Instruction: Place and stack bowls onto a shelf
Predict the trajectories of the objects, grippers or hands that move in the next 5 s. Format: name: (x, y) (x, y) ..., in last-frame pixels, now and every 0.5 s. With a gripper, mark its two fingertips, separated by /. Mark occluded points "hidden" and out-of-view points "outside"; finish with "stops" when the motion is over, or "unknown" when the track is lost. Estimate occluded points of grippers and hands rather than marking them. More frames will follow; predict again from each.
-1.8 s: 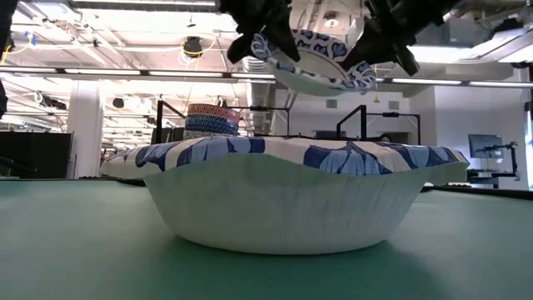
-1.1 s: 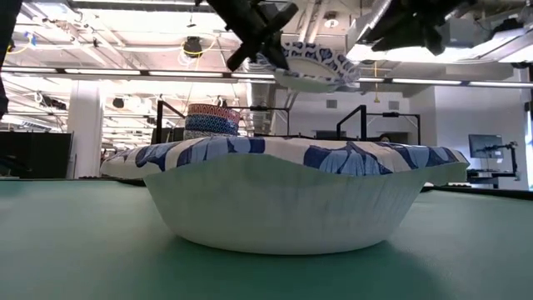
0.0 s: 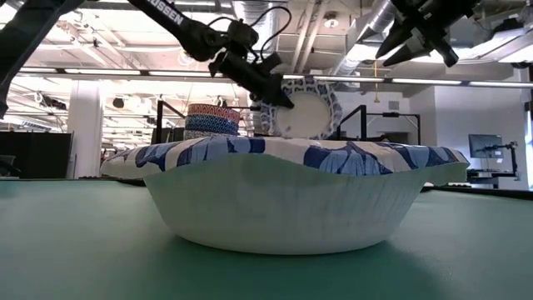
blue-patterned paper bowl: (301, 109) (304, 112) (298, 119) (291, 126) (285, 133) (286, 122) (284, 122) hidden hidden hidden hidden
robot's left gripper: (294, 105)/(294, 105) (298, 105)/(298, 105) (298, 108)/(298, 108) (292, 117)/(292, 117) (287, 119)/(289, 117) (286, 108)/(286, 107) (288, 111)/(288, 110) (290, 112)/(293, 107) (284, 104)/(289, 94) (269, 98)/(263, 90) (276, 133)/(274, 132)
robot's right gripper: (374, 57)/(382, 65) (375, 61)/(383, 68) (376, 62)/(384, 70) (375, 65)/(383, 72) (366, 72)/(375, 79) (364, 71)/(373, 78) (365, 72)/(373, 79) (361, 67)/(370, 74) (359, 63)/(368, 71) (365, 70)/(373, 78) (364, 70)/(372, 78)

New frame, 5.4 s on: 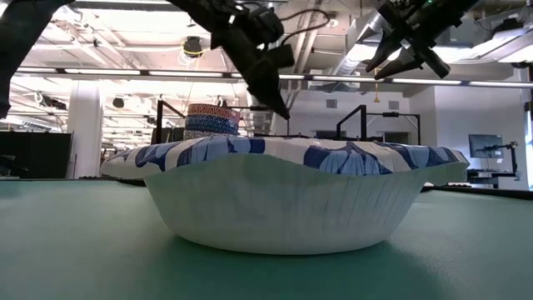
blue-patterned paper bowl: (284, 193) (284, 193) (284, 193) (281, 193) (267, 193) (253, 192) (240, 192) (238, 182) (270, 139) (281, 125) (286, 100)
robot's left gripper: (288, 118)/(288, 117) (298, 67)/(299, 63) (305, 63)/(308, 57) (271, 52)/(277, 45) (231, 54)/(237, 46) (190, 66)/(195, 47) (184, 71)/(187, 51) (191, 65)/(194, 44) (196, 63)/(199, 42) (228, 78)/(230, 52) (252, 81)/(256, 63)
robot's right gripper: (365, 71)/(373, 78) (360, 76)/(368, 86) (359, 99)/(366, 110) (347, 108)/(354, 129) (325, 145)/(339, 169) (298, 159)/(315, 188) (306, 157)/(321, 181) (336, 170)/(346, 187) (330, 177)/(337, 187) (325, 116)/(325, 116) (324, 51)/(325, 52)

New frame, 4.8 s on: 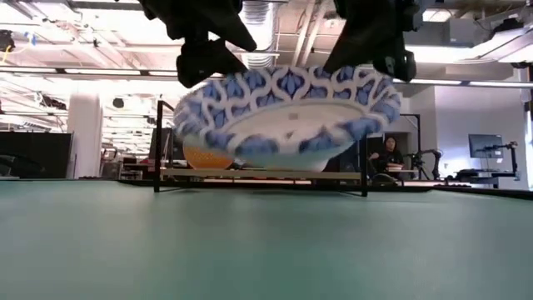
blue-patterned paper bowl: (287, 117) (284, 74) (308, 54) (317, 43) (307, 42) (299, 53) (302, 98) (293, 128) (290, 136) (291, 144) (291, 144)
robot's left gripper: (249, 77)/(254, 53) (256, 77)/(257, 76) (277, 60)/(277, 60) (287, 49)/(287, 49) (279, 49)/(279, 49) (276, 57)/(276, 57) (283, 98)/(283, 98) (283, 120)/(283, 120) (271, 122)/(276, 117) (279, 100)/(285, 94) (300, 103)/(306, 97)
robot's right gripper: (325, 71)/(325, 72) (325, 39)/(326, 41) (348, 16)/(350, 26) (389, 2)/(393, 17) (397, 14)/(401, 26) (391, 22)/(397, 33) (389, 23)/(395, 34) (388, 26)/(395, 36) (386, 30)/(394, 40) (383, 39)/(391, 49) (386, 48)/(393, 56)

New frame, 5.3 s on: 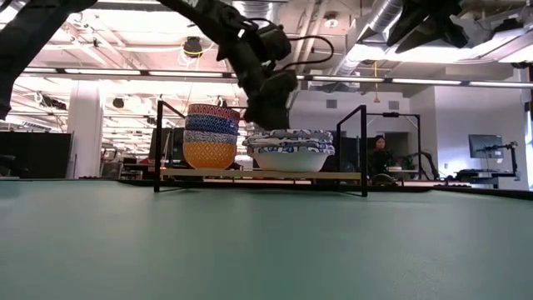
robot's left gripper: (283, 139)/(289, 134) (281, 145)/(287, 143) (285, 126)/(292, 123) (284, 133)/(291, 130) (286, 149)/(294, 149) (295, 135)/(303, 136) (302, 82)/(307, 78) outside outside (205, 11)/(205, 11) (176, 29)/(176, 29)
robot's right gripper: (386, 46)/(394, 55) (386, 46)/(394, 55) (386, 46)/(393, 54) (392, 55)/(400, 62) (391, 56)/(399, 63) (390, 53)/(398, 61) (381, 57)/(386, 64) (370, 1)/(370, 2) (415, 16)/(414, 17) outside (442, 4)/(442, 4)

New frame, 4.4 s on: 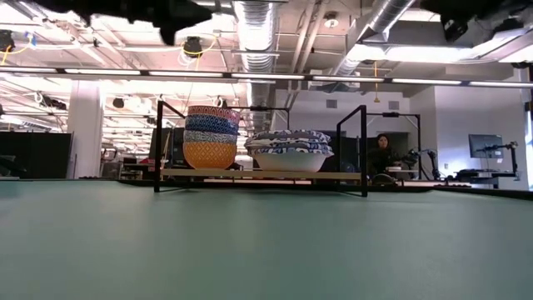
robot's left gripper: (215, 15)/(215, 15) (180, 26)/(180, 26) (161, 38)/(161, 38) (153, 60)/(153, 60) (145, 53)/(145, 53) (142, 52)/(142, 52) (142, 73)/(142, 73) (140, 83)/(140, 83) (146, 92)/(146, 92) stops
robot's right gripper: (420, 5)/(420, 5) (437, 3)/(436, 3) (450, 14)/(449, 14) (448, 15)/(447, 16) (435, 46)/(435, 46) (433, 59)/(433, 60) (433, 69)/(432, 70) (438, 69)/(438, 70) stops

